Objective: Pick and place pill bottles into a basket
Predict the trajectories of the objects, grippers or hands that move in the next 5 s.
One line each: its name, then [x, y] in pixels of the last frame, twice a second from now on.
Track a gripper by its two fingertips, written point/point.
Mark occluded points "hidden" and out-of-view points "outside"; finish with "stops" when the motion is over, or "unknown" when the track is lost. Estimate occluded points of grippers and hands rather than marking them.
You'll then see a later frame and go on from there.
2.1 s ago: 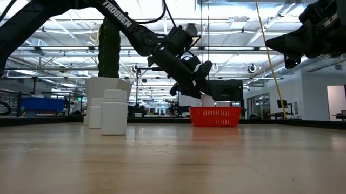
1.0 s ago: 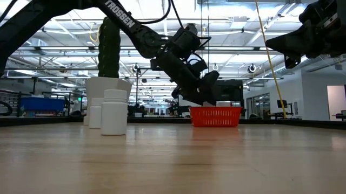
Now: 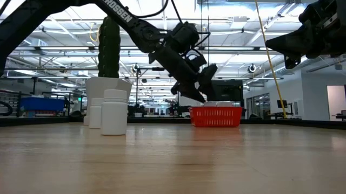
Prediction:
white pill bottle: [114, 113] [114, 113] [114, 113] [114, 113] [114, 113] [114, 113] [114, 113] [117, 110] [134, 94] [158, 74] [177, 51]
robot's left gripper: [207, 101]/[217, 98] [189, 87]/[195, 83] [152, 69]/[151, 58] [114, 71]/[105, 65] [115, 73]/[105, 65] [118, 85]/[108, 77] [122, 99]/[113, 94] [121, 98]/[113, 95] [132, 86]/[128, 83] [156, 65]/[155, 60] [173, 42]/[175, 37]

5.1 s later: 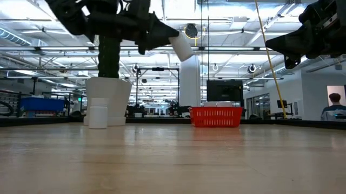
white pill bottle: [210, 113] [210, 113] [210, 113] [210, 113] [208, 113] [208, 113] [208, 113] [208, 113] [207, 113] [205, 113] [203, 114]
white pill bottle: [181, 46] [205, 71] [202, 84] [198, 100] [194, 103] [198, 100] [194, 101] [194, 103] [192, 107] [191, 112] [190, 114]
red plastic basket: [216, 116] [216, 116] [216, 116] [216, 116] [210, 116] [210, 116] [210, 116] [210, 116] [209, 116] [207, 116] [204, 116]
robot's left gripper: [176, 39]/[178, 34] [202, 63]/[206, 59] [202, 77]/[206, 74] [198, 93]/[201, 91] [197, 95]/[198, 94] [200, 94]/[202, 92] [195, 94]/[195, 91] [194, 95]/[195, 93] [194, 98]/[195, 97] [191, 104]/[192, 102] [189, 106]/[190, 104]

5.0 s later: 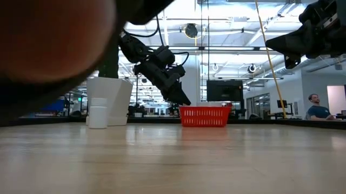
small white pill bottle: [98, 113] [98, 113] [98, 113] [98, 113] [98, 113] [98, 113] [98, 113] [98, 113] [99, 113] [104, 113] [142, 85]
robot's left gripper: [189, 106]/[190, 104] [189, 106]/[192, 105] [182, 96]/[184, 92] [161, 91]/[157, 86] [138, 97]/[133, 91] [105, 91]/[103, 86] [99, 88]/[103, 86] [99, 97]/[105, 96] [99, 103]/[104, 103] [104, 103]/[107, 102] [137, 79]/[141, 72]

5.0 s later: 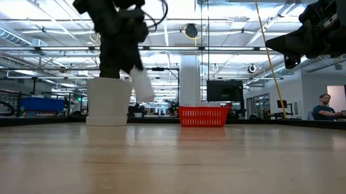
small white pill bottle: [142, 85] [172, 63] [183, 73] [183, 90] [185, 100] [185, 109] [188, 113] stops
robot's left gripper: [137, 79]/[141, 72] [167, 57]/[172, 52] [177, 72]/[181, 69] [183, 83]/[187, 80] [184, 91]/[188, 89] [184, 102]/[188, 100] [186, 107]/[189, 106] [185, 110]/[190, 108] [179, 97]/[184, 95] [191, 81]/[191, 81] [187, 69]/[187, 69]

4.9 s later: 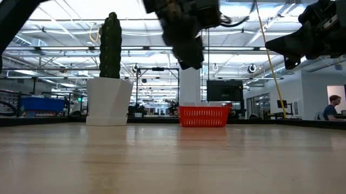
robot's left gripper: [195, 67]/[195, 66] [142, 42]/[141, 41] [100, 35]/[99, 34] [88, 41]/[87, 40] [89, 51]/[88, 51] stops

